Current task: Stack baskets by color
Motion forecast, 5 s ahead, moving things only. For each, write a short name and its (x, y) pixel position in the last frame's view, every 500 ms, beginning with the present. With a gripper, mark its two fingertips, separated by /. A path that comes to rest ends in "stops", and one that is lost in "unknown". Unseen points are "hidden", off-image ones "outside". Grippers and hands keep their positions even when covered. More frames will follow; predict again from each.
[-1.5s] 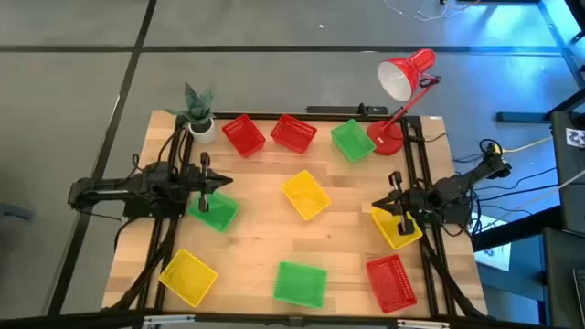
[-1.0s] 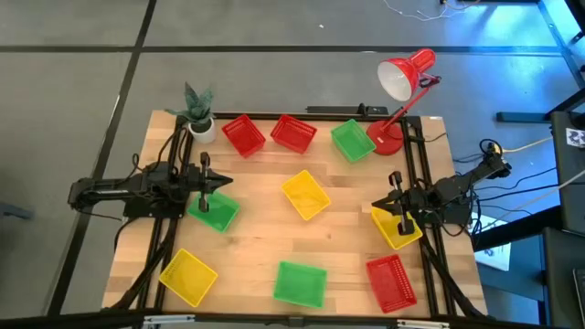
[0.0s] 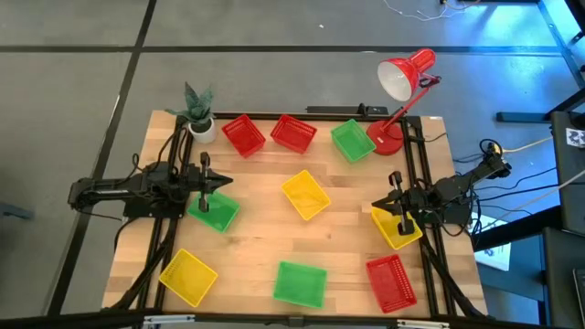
yellow plastic basket: (397, 225) (397, 225) (397, 225) (397, 225) (397, 225) (397, 225) (397, 225) (397, 225) (399, 224) (392, 217) (357, 193)
robot's left gripper: (233, 181)/(233, 181) (233, 181)/(233, 181) (233, 181)/(233, 181) (230, 175)/(230, 175) (232, 173)/(232, 173) (237, 171)/(237, 171) stops
robot's right gripper: (372, 205)/(372, 204) (371, 200)/(371, 199) (380, 172)/(380, 172) (378, 167)/(378, 167) (385, 185)/(388, 181) (378, 198)/(385, 194) (379, 211)/(387, 207) (374, 223)/(381, 218) (375, 225)/(382, 221) (373, 218)/(374, 218) (341, 191)/(341, 191)

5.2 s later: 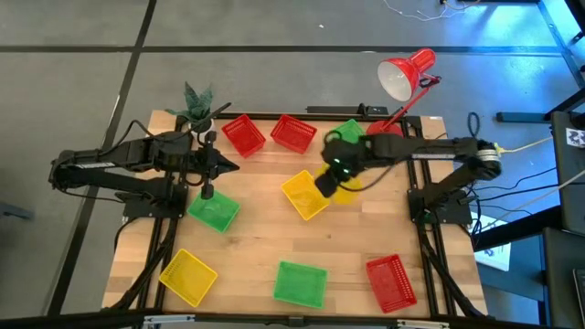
yellow plastic basket: (339, 181) (317, 186) (311, 189) (317, 192) (317, 193) (323, 192) (328, 190) stops
yellow plastic basket: (306, 195) (306, 195) (310, 195) (316, 195) (317, 195) (322, 195) (327, 193) (330, 189) stops
robot's left gripper: (240, 168)/(240, 168) (240, 168)/(240, 168) (240, 168)/(240, 168) (240, 168)/(240, 168) (240, 168)/(240, 168) (240, 168)/(240, 168) (240, 168)/(240, 168) (240, 168)/(240, 168) (240, 169)/(240, 169) (232, 175)/(232, 175) (222, 201)/(222, 201)
robot's right gripper: (323, 179)/(323, 179) (292, 185)/(292, 185) (299, 193)/(299, 193) (302, 193)/(303, 192) (302, 193)/(303, 193) (308, 186)/(308, 186) (316, 188)/(316, 188) (313, 192)/(316, 187) (304, 184)/(306, 178) (304, 178)/(306, 171) (337, 201)/(335, 192)

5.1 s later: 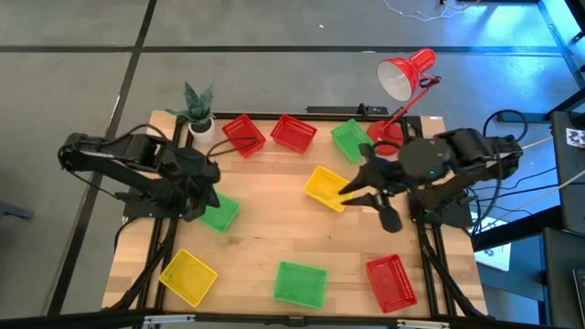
yellow plastic basket: (188, 278) (188, 278) (188, 278) (188, 278) (188, 277) (189, 275) (189, 273) (197, 265) (228, 224) (260, 203) (292, 189)
robot's left gripper: (221, 208)/(221, 208) (211, 220)/(213, 224) (204, 256)/(208, 261) (205, 286)/(209, 290) (210, 284)/(214, 288) (212, 285)/(216, 289) (215, 285)/(219, 290) (220, 286)/(220, 286) (247, 242)/(247, 242) (303, 183)/(303, 183) (338, 179)/(338, 179)
robot's right gripper: (342, 204)/(340, 195) (351, 211)/(348, 202) (352, 214)/(349, 205) (357, 223)/(352, 214) (356, 222)/(352, 213) (356, 223)/(352, 213) (356, 222)/(352, 213) (357, 222)/(353, 213) (366, 221)/(363, 212) (378, 208)/(375, 199) (380, 180)/(379, 171)

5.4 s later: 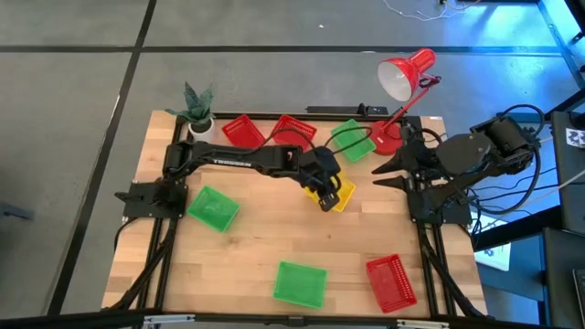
yellow plastic basket: (330, 188) (314, 184) (303, 179) (300, 179) (297, 184) (294, 186) (292, 186) (291, 186) (289, 185) stops
yellow plastic basket: (330, 189) (314, 184) (303, 180) (300, 180) (297, 185) (294, 187) (292, 187) (291, 187) (289, 186) stops
yellow plastic basket: (317, 177) (308, 176) (300, 172) (297, 171) (295, 177) (293, 181) (292, 182) (289, 180) (284, 177) (287, 181) (287, 182)
robot's left gripper: (338, 192)/(338, 192) (325, 190)/(325, 190) (322, 186)/(322, 186) (313, 176)/(313, 176) (315, 185)/(315, 185) (317, 188)/(319, 189) (318, 188)/(318, 188) (313, 185)/(313, 185) (306, 180)/(306, 180) (307, 181)/(308, 183) (306, 184)/(308, 186)

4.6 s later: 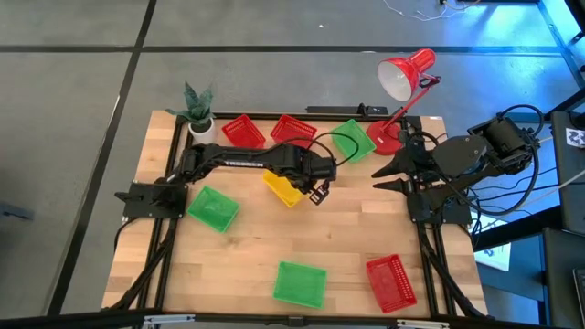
green plastic basket: (301, 284) (301, 284) (301, 284) (301, 284) (301, 284) (301, 284) (301, 284) (301, 284) (300, 284) (301, 279) (311, 257)
robot's left gripper: (306, 183)/(308, 184) (305, 181)/(307, 183) (289, 192)/(290, 195) (266, 229)/(266, 233) (237, 263)/(236, 267) (228, 273)/(227, 277) stops
robot's right gripper: (374, 187)/(373, 178) (374, 187)/(374, 178) (379, 205)/(377, 197) (361, 243)/(359, 236) (327, 275)/(327, 268) (311, 271)/(312, 265) (305, 268)/(306, 262) (303, 270)/(304, 265) (301, 271)/(302, 266) (297, 263)/(297, 262) (310, 246)/(310, 246)

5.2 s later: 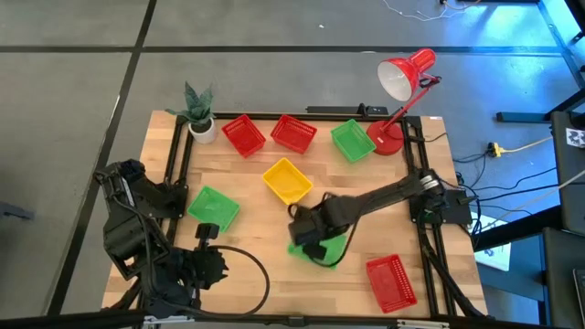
green plastic basket: (317, 244) (330, 193) (347, 157) (349, 147) (349, 142) (348, 141) (347, 148) stops
robot's left gripper: (228, 273)/(227, 277) (230, 270)/(229, 274) (235, 264)/(234, 268) (243, 254)/(242, 258) (243, 253)/(243, 257) (243, 253)/(243, 257) (243, 253)/(243, 257) (243, 253)/(243, 257) (247, 247)/(247, 251) (243, 226)/(245, 229) (232, 227)/(235, 229)
robot's right gripper: (319, 226)/(319, 226) (337, 174)/(337, 174) (361, 138)/(361, 138) (361, 131)/(361, 130) (357, 125)/(357, 125) (351, 128)/(351, 128) (351, 138)/(351, 137) (350, 141)/(353, 135) (353, 146)/(357, 138) (338, 190)/(339, 186) (352, 217)/(348, 211)

